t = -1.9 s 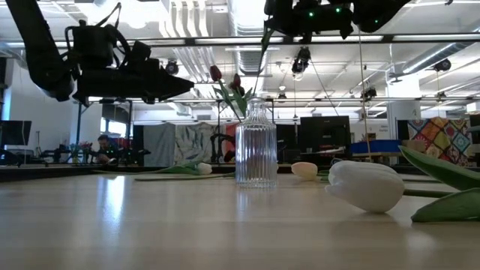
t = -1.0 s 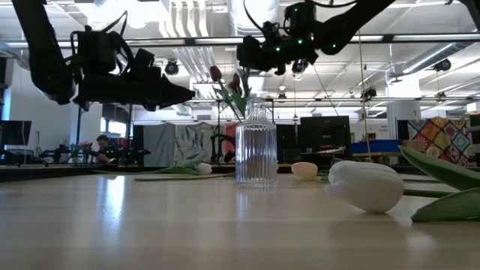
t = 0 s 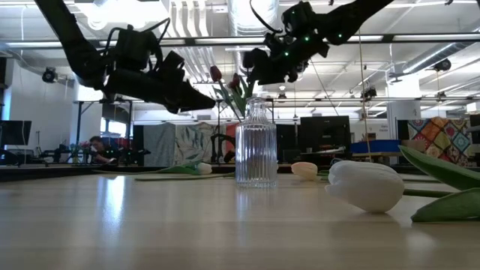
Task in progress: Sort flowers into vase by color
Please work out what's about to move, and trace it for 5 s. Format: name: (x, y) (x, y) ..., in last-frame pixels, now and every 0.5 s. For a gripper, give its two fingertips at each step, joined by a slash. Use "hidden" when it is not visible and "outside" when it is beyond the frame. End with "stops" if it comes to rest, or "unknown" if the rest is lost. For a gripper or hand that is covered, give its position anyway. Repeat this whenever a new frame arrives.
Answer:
peach tulip: (215, 175) (215, 175) (215, 175) (215, 175) (215, 175) (215, 175) (215, 175) (220, 154) (227, 104) (234, 54) (239, 54)
robot's left gripper: (213, 105)/(215, 104) (213, 107)/(214, 105) (212, 108)/(214, 106) (213, 109)/(213, 107) (218, 124)/(218, 123) (230, 165)/(232, 165) (221, 176)/(222, 177) (217, 169)/(217, 169) (216, 84)/(216, 84) (234, 54)/(234, 54) (238, 54)/(238, 54)
robot's right gripper: (248, 81)/(258, 83) (251, 81)/(261, 82) (260, 69)/(269, 71) (277, 50)/(282, 52) (290, 80)/(290, 80) (292, 86)/(292, 87) (291, 85)/(292, 85) (289, 87)/(289, 87) (282, 66)/(282, 67) (256, 49)/(258, 56) (243, 40)/(245, 47)

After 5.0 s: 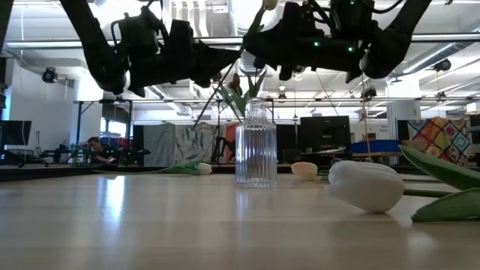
peach tulip: (239, 54) (240, 50) (259, 27) (265, 19) (265, 24) (260, 32) (251, 43) (233, 52) (221, 56) stops
clear ribbed glass vase: (257, 146) (257, 146) (257, 146) (257, 146) (250, 146) stops
robot's left gripper: (238, 54)/(238, 54) (237, 57)/(237, 56) (232, 69)/(231, 63) (219, 72)/(219, 67) (209, 78)/(208, 73) (206, 80)/(206, 77) (206, 80)/(206, 78) (206, 81)/(206, 80) (205, 83)/(205, 82) (205, 87)/(205, 85) (205, 90)/(205, 88)
robot's right gripper: (243, 40)/(245, 47) (244, 35)/(244, 35) (261, 9)/(261, 9) outside outside outside (248, 12)/(249, 14) (245, 23)/(247, 35) (303, 42)/(303, 48) (379, 77)/(379, 77) (478, 145)/(461, 151)

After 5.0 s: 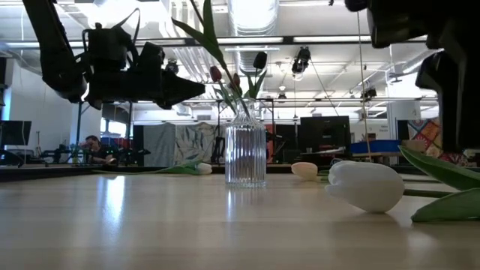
white tulip: (420, 189) (421, 189) (422, 190) (353, 113) (285, 36) (256, 28) (252, 33) (248, 36) (243, 40) (238, 56) (233, 63)
robot's left gripper: (205, 90)/(205, 88) (205, 94)/(205, 92) (205, 93)/(205, 92) (187, 95)/(187, 93) (187, 93)/(187, 92) (187, 93)/(187, 91) (189, 89)/(189, 87) (191, 87)/(191, 85) (191, 90)/(191, 88) (189, 107)/(189, 105) (189, 122)/(190, 121)
robot's right gripper: (478, 145)/(461, 151) outside outside (335, 105)/(335, 105) outside outside outside outside outside (229, 16)/(229, 16) (228, 45)/(235, 51)

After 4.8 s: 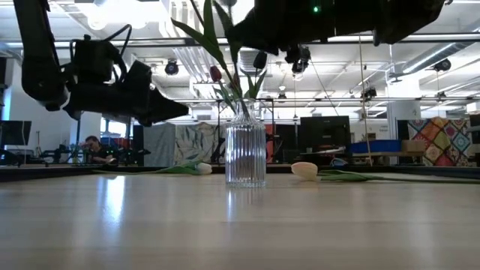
white tulip: (235, 65) (230, 60) (227, 57) stops
peach tulip: (375, 176) (375, 176) (375, 176) (375, 176) (375, 176) (370, 173) (341, 142) (283, 51) (271, 26) (257, 30) (248, 42)
robot's left gripper: (188, 112)/(188, 111) (193, 140)/(194, 139) (189, 137)/(190, 136) (179, 131)/(180, 131) (179, 133)/(180, 132) (179, 133)/(180, 132) (171, 123)/(171, 122) (168, 123)/(166, 121) (167, 127)/(165, 125) (167, 127)/(165, 126) (171, 129)/(170, 127)
robot's right gripper: (227, 38)/(231, 41) (232, 40)/(240, 47) (256, 39)/(260, 44) (361, 115)/(360, 115) (386, 158)/(384, 156) (377, 184)/(376, 183) (319, 146)/(319, 146) (275, 35)/(275, 35) outside outside (243, 7)/(244, 9)

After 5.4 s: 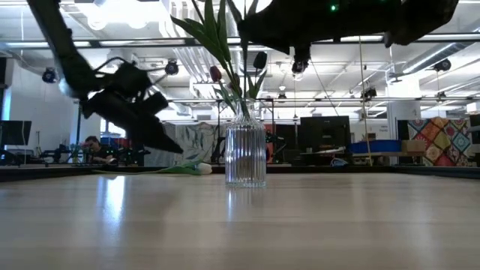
peach tulip: (245, 56) (254, 59) (255, 57) stops
white tulip: (163, 170) (163, 170) (163, 170) (165, 156) (170, 106) (195, 66) (216, 58) (227, 59) (228, 58) (232, 52) (257, 39)
robot's left gripper: (182, 151)/(181, 151) (176, 154)/(177, 155) (171, 173)/(171, 176) (175, 158)/(175, 158) (180, 108)/(180, 108) (202, 42)/(202, 42) (228, 42)/(228, 42) (232, 32)/(231, 32) (232, 29)/(232, 29) (233, 33)/(232, 31) (233, 53)/(231, 47)
robot's right gripper: (238, 29)/(244, 36) (246, 26)/(252, 35) (247, 20)/(252, 30) (258, 14)/(261, 23) (293, 2)/(294, 10) (280, 17)/(282, 23) (252, 47)/(256, 54) (231, 45)/(236, 52) (224, 44)/(228, 50) (226, 49)/(226, 49) (244, 32)/(245, 32)

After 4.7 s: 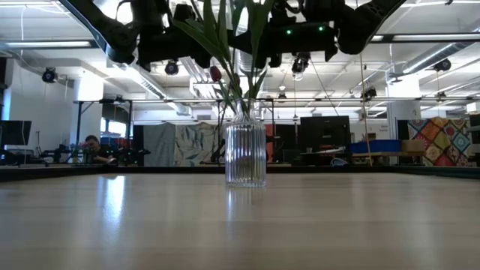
peach tulip: (219, 56) (219, 56) (219, 56) (219, 56) (188, 62) (188, 62) (192, 63) (204, 66) (220, 69) (226, 70) (226, 70)
white tulip: (227, 57) (227, 57) (227, 57) (227, 57) (199, 59) (197, 59) (202, 61) (214, 62) (229, 65) (235, 66) (234, 66)
peach tulip: (254, 54) (255, 54) (255, 54) (255, 54) (222, 51) (215, 52) (219, 52) (229, 54) (243, 55) (249, 56) (249, 57)
white tulip: (234, 49) (273, 32) (277, 29) (282, 26) (263, 32) (247, 34) (234, 39) (239, 48) (248, 59) (252, 70) (252, 81)
clear ribbed glass vase: (246, 146) (246, 146) (246, 146) (246, 146) (215, 145) (212, 145) (215, 145) (227, 145) (243, 146) (250, 146) (251, 146)
robot's left gripper: (233, 37)/(232, 33) (228, 63)/(226, 58) (218, 76)/(217, 72) (215, 81)/(214, 77) (210, 87)/(210, 84) stops
robot's right gripper: (230, 44)/(230, 44) (266, 26)/(266, 27) (294, 20)/(294, 20) outside/(281, 0) (261, 10)/(261, 11) (246, 2)/(246, 2) (227, 10)/(227, 10) (229, 18)/(229, 18) (239, 20)/(239, 21) (242, 29)/(242, 30) (243, 31)/(245, 38)

